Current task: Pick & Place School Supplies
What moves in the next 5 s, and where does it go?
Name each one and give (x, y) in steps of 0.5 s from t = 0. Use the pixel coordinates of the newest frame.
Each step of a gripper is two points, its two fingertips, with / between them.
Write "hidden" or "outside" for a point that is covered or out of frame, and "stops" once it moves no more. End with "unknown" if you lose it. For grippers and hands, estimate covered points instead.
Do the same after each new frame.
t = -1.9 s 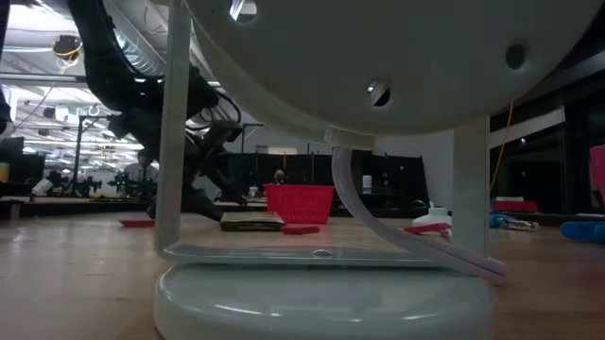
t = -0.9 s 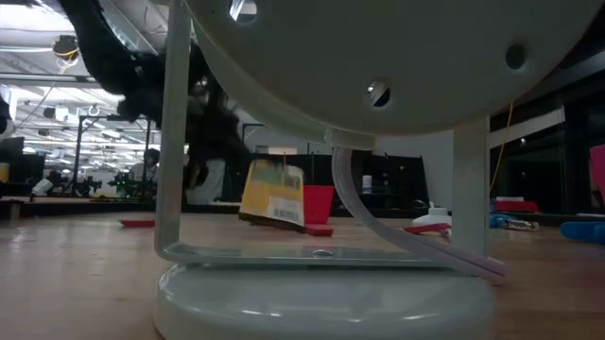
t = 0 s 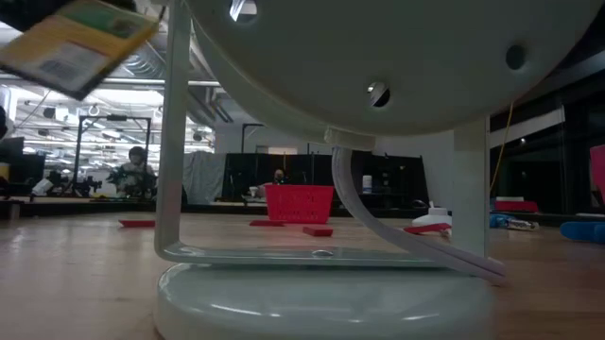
robot's left gripper: (96, 1)/(96, 1) outside outside outside outside outside outside outside outside outside outside

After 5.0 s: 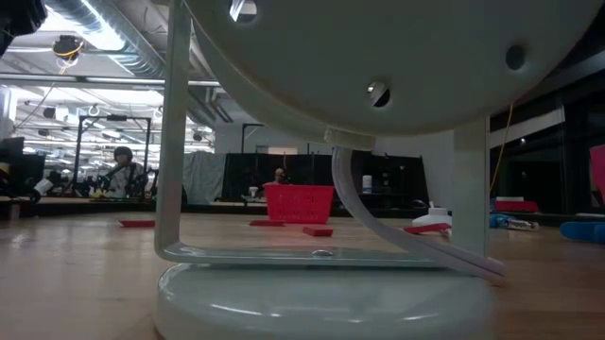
robot's left gripper: outside outside outside outside outside (135, 104)/(131, 87) (168, 177)/(180, 161) (144, 208)/(156, 196) (141, 220)/(150, 210) (141, 223)/(151, 217) (142, 222)/(142, 222)

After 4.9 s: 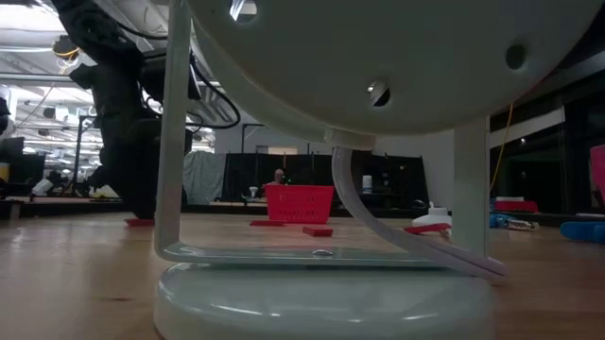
red eraser: (143, 222) (150, 202) (250, 126) hidden hidden hidden hidden hidden hidden hidden hidden
robot's left gripper: (142, 222)/(143, 221) (157, 196)/(157, 196) (241, 125)/(241, 125) (305, 142)/(306, 141) (241, 143)/(238, 135) (256, 188)/(255, 190) (274, 200)/(274, 202) (274, 214)/(274, 217) (273, 219)/(272, 221) (281, 165)/(281, 166) (269, 204)/(266, 205)

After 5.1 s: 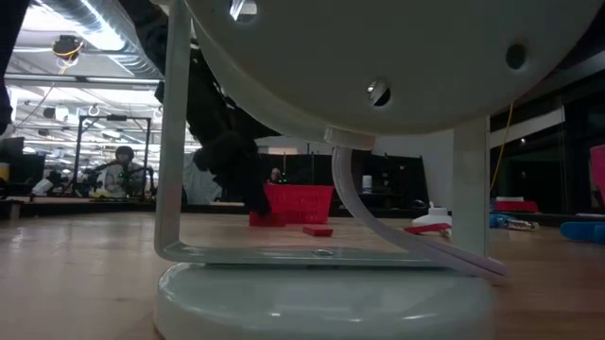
red eraser: (267, 219) (276, 191) hidden hidden hidden hidden hidden hidden hidden hidden hidden
robot's left gripper: (267, 209)/(264, 211) (272, 196)/(272, 196) (293, 147)/(295, 143) (291, 127)/(292, 114) (230, 78)/(233, 65) (222, 56)/(224, 42) (225, 52)/(227, 37) stops
robot's right gripper: outside outside outside outside (329, 107)/(356, 132) (397, 178)/(419, 185) (404, 205)/(420, 207) (409, 229)/(425, 227) (413, 229)/(421, 228) (353, 152)/(360, 154) (313, 132)/(318, 134)

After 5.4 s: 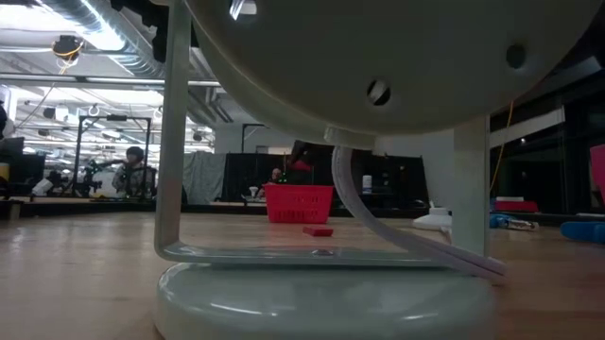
red eraser: (318, 231) (318, 231) (318, 231) (318, 231) (318, 231) (322, 230) (332, 228) (341, 225) (333, 230) stops
robot's left gripper: (222, 46)/(225, 32) (214, 50)/(216, 36) (189, 50)/(192, 38) (184, 39)/(185, 25) stops
robot's right gripper: (290, 159)/(297, 164) (290, 136)/(305, 150) (290, 128)/(309, 146) (289, 190)/(313, 204) (286, 206)/(310, 218) (295, 213)/(318, 224) (309, 206)/(331, 215) (316, 214)/(338, 222) (322, 222)/(343, 229) (305, 183)/(324, 193) (308, 197)/(328, 207)

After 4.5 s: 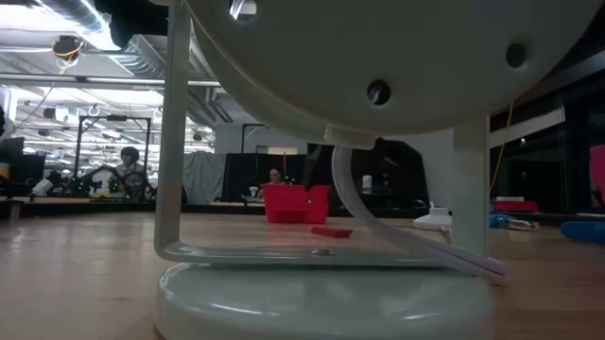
red eraser: (332, 231) (332, 231) (332, 231) (332, 230) (338, 227) (344, 224) hidden (302, 161) hidden hidden hidden
robot's left gripper: (181, 35)/(183, 22) (182, 35)/(183, 22) (182, 35)/(183, 22) (181, 35)/(183, 21) (182, 35)/(183, 21) (181, 35)/(183, 21) (182, 35)/(184, 22) (187, 24)/(189, 9) (189, 19)/(191, 5) (201, 20)/(201, 5) (213, 20)/(214, 5)
robot's right gripper: (305, 183)/(324, 193) (308, 197)/(328, 207) (310, 210)/(330, 218) (316, 222)/(336, 229) (330, 231)/(348, 235) (343, 235)/(344, 235) (290, 92)/(290, 93) (295, 161)/(295, 161) (289, 156)/(298, 163) (359, 165)/(366, 166) (437, 187)/(444, 185)

